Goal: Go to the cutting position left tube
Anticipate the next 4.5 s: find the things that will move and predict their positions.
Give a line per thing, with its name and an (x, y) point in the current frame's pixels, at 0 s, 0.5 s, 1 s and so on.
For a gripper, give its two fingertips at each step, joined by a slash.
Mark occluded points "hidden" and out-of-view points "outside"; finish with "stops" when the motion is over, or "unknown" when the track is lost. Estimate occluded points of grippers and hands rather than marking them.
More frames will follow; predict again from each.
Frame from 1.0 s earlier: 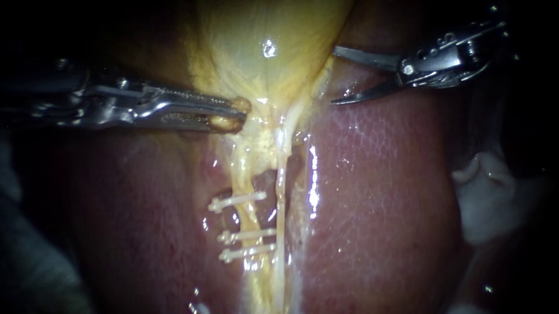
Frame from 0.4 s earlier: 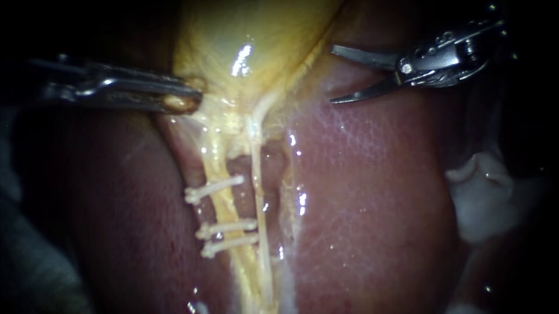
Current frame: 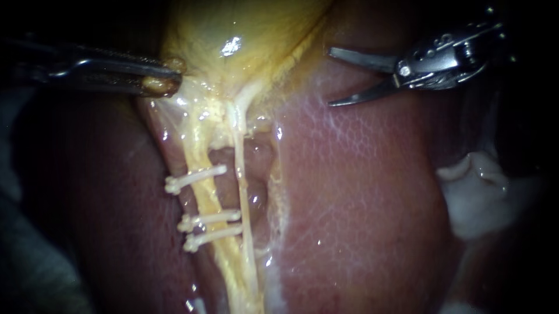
white surgical clip: (210, 219) (210, 219) (210, 219) (210, 219) (210, 219) (210, 219) (210, 219) (209, 221) (207, 224) (204, 230)
white surgical clip: (213, 236) (213, 236) (213, 236) (213, 236) (213, 236) (213, 236) (213, 236) (213, 238) (212, 241) (208, 248)
right gripper: (330, 52)/(328, 105) (287, 92)/(288, 149) (257, 161)/(262, 215) (246, 171)/(252, 222) (236, 181)/(242, 229) (226, 190)/(231, 234) (219, 194)/(215, 237) (179, 195)/(181, 240) (160, 194)/(165, 237) (145, 204)/(155, 248)

